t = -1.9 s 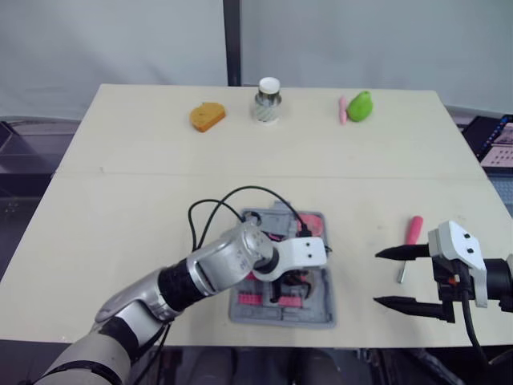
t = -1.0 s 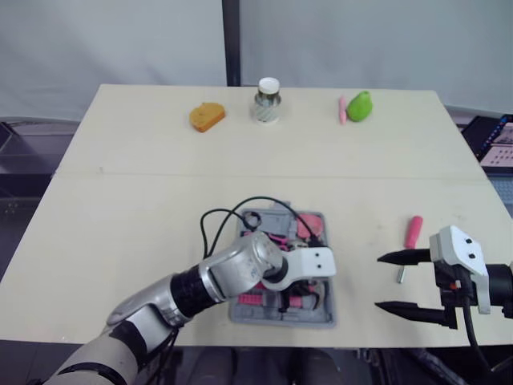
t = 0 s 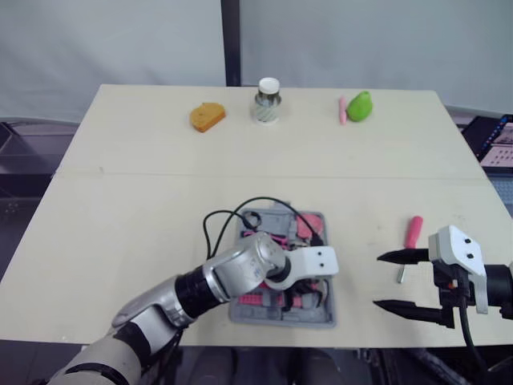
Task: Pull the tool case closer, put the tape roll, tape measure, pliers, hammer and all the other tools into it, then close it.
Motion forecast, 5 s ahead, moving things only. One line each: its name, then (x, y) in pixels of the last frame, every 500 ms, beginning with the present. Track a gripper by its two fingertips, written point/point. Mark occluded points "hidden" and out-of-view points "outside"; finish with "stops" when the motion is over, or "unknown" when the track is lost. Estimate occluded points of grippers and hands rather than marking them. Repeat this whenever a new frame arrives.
left gripper: (309, 284)/(308, 290) (314, 286)/(312, 293) (307, 285)/(305, 292) (281, 281)/(280, 285) (283, 282)/(281, 286) (284, 282)/(282, 286) (283, 285)/(281, 289) (278, 277)/(277, 281) (191, 262)/(206, 267) (104, 247)/(134, 253) (132, 224)/(162, 238)
right gripper: (377, 258)/(372, 302) (376, 258)/(372, 302) (374, 256)/(369, 299) (370, 251)/(363, 294) (370, 251)/(363, 294) (370, 252)/(362, 294) (370, 253)/(363, 294) (374, 246)/(365, 286) (411, 250)/(392, 275) (449, 254)/(419, 264) (448, 254)/(414, 256)

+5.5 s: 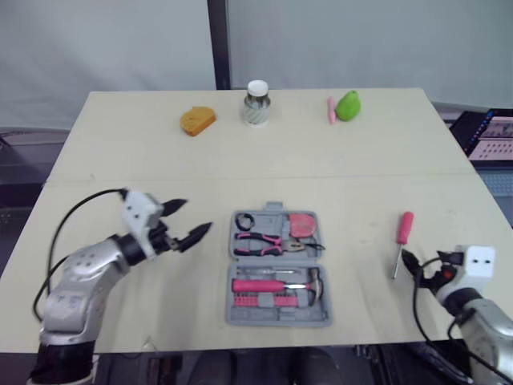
pink-handled screwdriver: (402, 243) (402, 243) (402, 242) (402, 242) (401, 241) (387, 215) (312, 256) (282, 299) (276, 310) (275, 312) (274, 314)
left gripper: (188, 200)/(213, 222) (245, 203)/(261, 236) (301, 206)/(309, 250) (306, 208)/(315, 252) (306, 204)/(317, 247) (279, 203)/(287, 250) (202, 263)/(213, 309) (179, 303)/(193, 356) (176, 309)/(191, 362) (178, 307)/(192, 359) (180, 305)/(195, 355)
right gripper: (437, 252)/(402, 249) (425, 244)/(394, 242) (414, 237)/(387, 235) (412, 237)/(388, 235) (403, 237)/(396, 237) (389, 212)/(381, 215) (310, 250)/(307, 261) (274, 296)/(273, 303) (265, 298)/(263, 312) (262, 289)/(259, 313) (260, 286)/(258, 315)

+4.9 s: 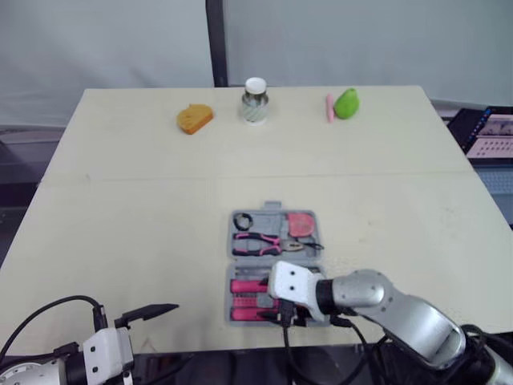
grey tool case: (277, 268) (277, 268) (277, 268) (276, 268) (275, 271) (273, 274) stops
pink and black pliers: (267, 245) (267, 245) (267, 245) (267, 245) (266, 248) stops
pink tape measure: (301, 225) (301, 225) (301, 225) (300, 226) (299, 228) (297, 231) (295, 233) (294, 234) (294, 235) (295, 234) (297, 230)
black tape roll: (243, 221) (243, 221) (243, 222) (243, 223) (242, 225) (241, 228) (239, 230) (239, 231) (239, 232) (239, 231) (239, 227)
left gripper: (180, 306)/(194, 356) (183, 302)/(197, 353) (186, 299)/(199, 350) (188, 298)/(200, 348) (187, 298)/(200, 347) (187, 297)/(200, 346) (188, 297)/(201, 346) (189, 297)/(202, 345) (189, 297)/(202, 345) (190, 293)/(204, 340) (193, 285)/(206, 329)
right gripper: (260, 282)/(256, 314) (264, 302)/(262, 316) (267, 310)/(266, 316) (268, 311)/(268, 315) (268, 312)/(268, 316) (267, 314)/(267, 319) (266, 315)/(266, 320) (266, 316)/(266, 320) (266, 316)/(266, 321) (268, 312)/(268, 317) (272, 302)/(272, 307)

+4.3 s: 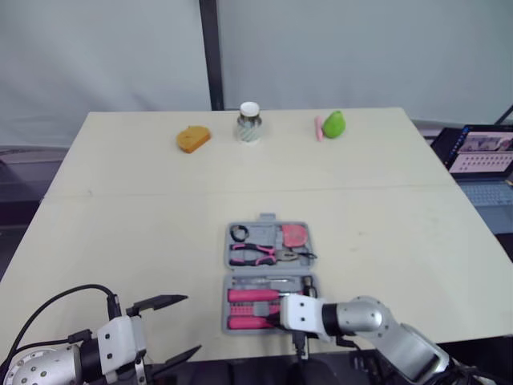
grey tool case: (271, 278) (272, 276) (273, 273) (275, 272) (273, 270) (271, 269) (266, 282) (264, 285) stops
pink-handled hammer: (273, 295) (273, 294) (274, 292) (275, 290) (274, 288) (271, 288) (266, 301) (265, 305) stops
pink-handled screwdriver: (271, 322) (272, 322) (272, 322) (274, 319) (273, 317) (271, 317) (266, 332) (265, 336) stops
pink and black pliers: (263, 255) (264, 252) (264, 249) (265, 248) (264, 246) (262, 246) (256, 257) (254, 261) stops
pink tape measure: (294, 235) (296, 232) (299, 228) (300, 226) (298, 226) (295, 225) (289, 234) (287, 237) stops
black tape roll: (239, 233) (239, 229) (240, 225) (241, 224) (239, 223) (238, 222) (230, 233) (228, 237) stops
left gripper: (189, 297)/(203, 345) (192, 288)/(205, 334) (194, 279)/(208, 322) (186, 263)/(204, 298) (210, 261)/(216, 269) (226, 261)/(228, 263) (222, 273)/(225, 276) (214, 278)/(216, 281) (205, 280)/(208, 282) (207, 287)/(208, 291) (223, 319)/(225, 323)
right gripper: (266, 317)/(266, 322) (271, 306)/(271, 311) (275, 295)/(275, 300) (304, 289)/(304, 294) (325, 269)/(324, 272) (313, 262)/(312, 264) (306, 270)/(304, 273) (311, 271)/(307, 277) (319, 269)/(311, 280) (318, 259)/(310, 270) (293, 237)/(291, 240)

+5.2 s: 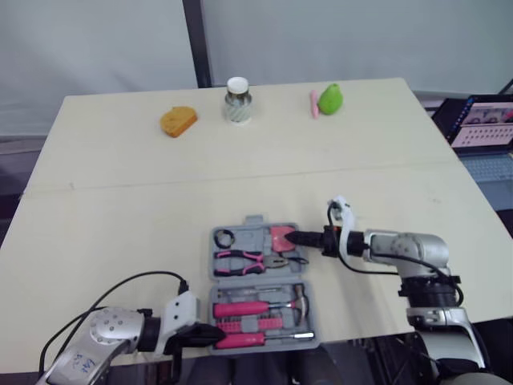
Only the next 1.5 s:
grey tool case: (261, 288) (256, 284) (258, 299) (259, 313)
left gripper: (224, 332)/(226, 336) (227, 330)/(228, 334) (201, 308)/(203, 312) (175, 285)/(178, 290)
right gripper: (287, 234)/(284, 237) (295, 229)/(279, 237) (306, 243)/(297, 260) (318, 257)/(314, 284)

